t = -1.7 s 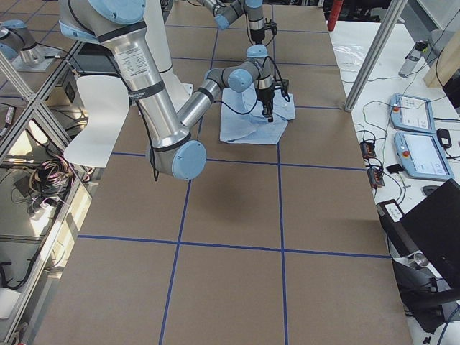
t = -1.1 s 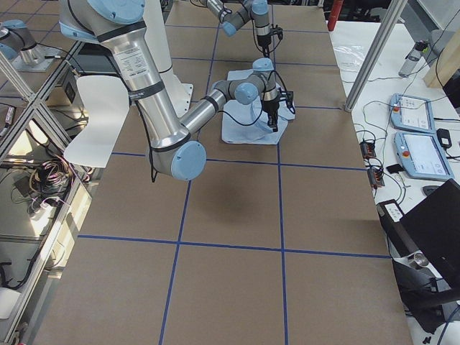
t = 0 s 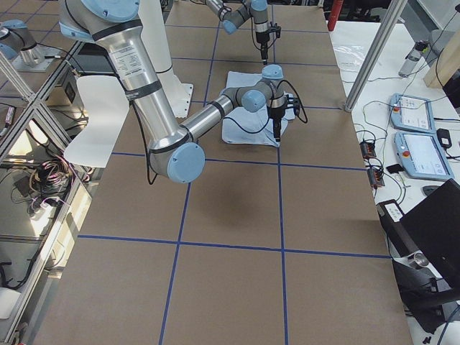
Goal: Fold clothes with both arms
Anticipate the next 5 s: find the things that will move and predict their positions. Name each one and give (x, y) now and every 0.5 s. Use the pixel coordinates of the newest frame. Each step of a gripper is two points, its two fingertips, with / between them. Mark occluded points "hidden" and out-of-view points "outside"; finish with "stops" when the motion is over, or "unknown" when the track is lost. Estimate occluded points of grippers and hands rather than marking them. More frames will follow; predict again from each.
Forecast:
light blue shirt: (257, 109) (257, 109) (257, 109) (257, 109) (254, 107) (252, 99) (258, 91) (268, 89) (278, 87) stops
robot's left gripper: (262, 60)/(261, 66) (241, 67)/(239, 73) (234, 71)/(233, 78) (232, 75)/(231, 78) (231, 74)/(231, 74) (248, 58)/(248, 59) (283, 56)/(283, 56) (311, 54)/(311, 54) (309, 44)/(307, 51) stops
robot's right gripper: (279, 128)/(278, 141) (279, 127)/(278, 140) (279, 127)/(278, 140) (278, 127)/(278, 140) (278, 127)/(278, 140) (278, 126)/(277, 139) (278, 119)/(277, 132) (276, 107)/(274, 120) (278, 98)/(273, 110) (278, 99)/(271, 109) (276, 102)/(270, 110)

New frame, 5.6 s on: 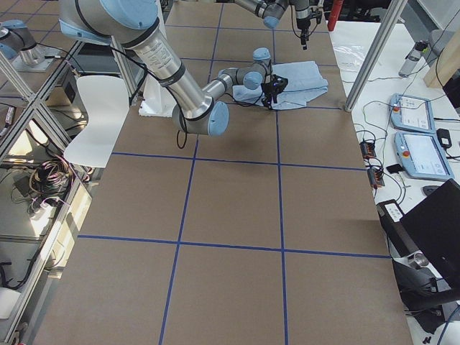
light blue shirt: (281, 86) (276, 92) (272, 97) (267, 103) stops
robot's left gripper: (307, 42)/(305, 50) (306, 42)/(304, 50) (302, 44)/(300, 51) (299, 45)/(297, 53) (297, 45)/(295, 52) (296, 45)/(293, 52) stops
robot's right gripper: (275, 104)/(271, 109) (272, 104)/(272, 104) (261, 111)/(261, 111) (250, 122)/(249, 122) (251, 121)/(249, 127) (245, 101)/(244, 112) (230, 99)/(233, 109) (228, 104)/(234, 112) (225, 105)/(231, 113) (223, 107)/(229, 114) (223, 109)/(229, 116)

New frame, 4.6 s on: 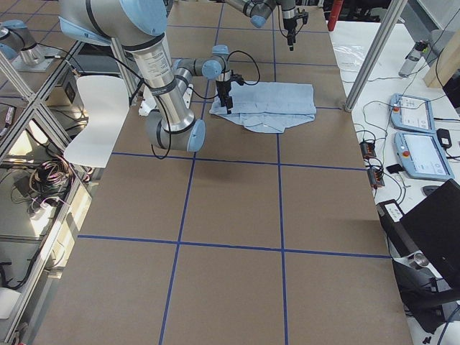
robot's right gripper: (223, 107)/(229, 114) (223, 110)/(229, 116) (223, 116)/(230, 122) (223, 124)/(231, 131) (230, 113)/(237, 120) (235, 109)/(242, 117) (234, 112)/(241, 119) (234, 115)/(241, 122) (240, 126)/(248, 132) (241, 128)/(249, 135) (250, 110)/(256, 118)

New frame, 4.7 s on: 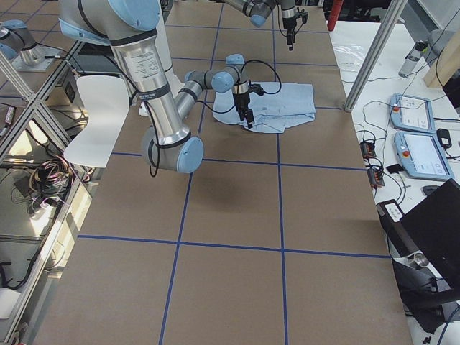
robot's right gripper: (245, 117)/(252, 124) (251, 110)/(257, 118) (249, 115)/(255, 122) (253, 119)/(260, 126) (258, 128)/(266, 134) (259, 124)/(266, 131) (264, 106)/(270, 113) (264, 106)/(270, 113) (267, 110)/(274, 115) (271, 112)/(277, 117) (274, 116)/(282, 120)

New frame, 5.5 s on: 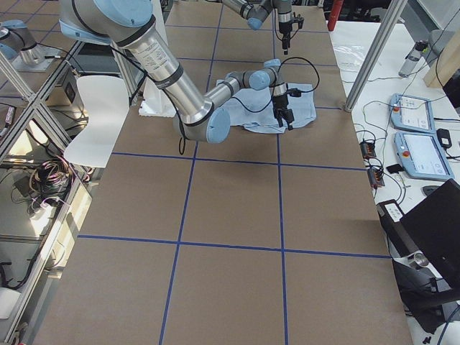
robot's left gripper: (288, 49)/(286, 55) (288, 49)/(286, 55) (280, 52)/(278, 57) (263, 55)/(261, 59) (248, 56)/(246, 60) (239, 61)/(238, 65) (234, 66)/(234, 71) (226, 74)/(225, 80) (226, 79)/(225, 84) stops
robot's right gripper: (284, 131)/(293, 134) (291, 131)/(301, 136) (278, 116)/(284, 126) (262, 113)/(262, 127) (256, 111)/(253, 127) (255, 111)/(252, 127) stops

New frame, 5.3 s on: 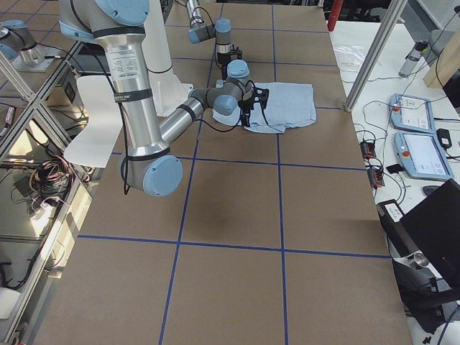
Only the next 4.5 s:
robot's right gripper: (252, 111)/(248, 126) (249, 110)/(245, 125) (246, 111)/(240, 126) (235, 109)/(226, 122) (221, 106)/(210, 115) (221, 103)/(209, 112) (223, 105)/(210, 113) (222, 107)/(210, 115) (222, 108)/(210, 116) (220, 110)/(214, 114)

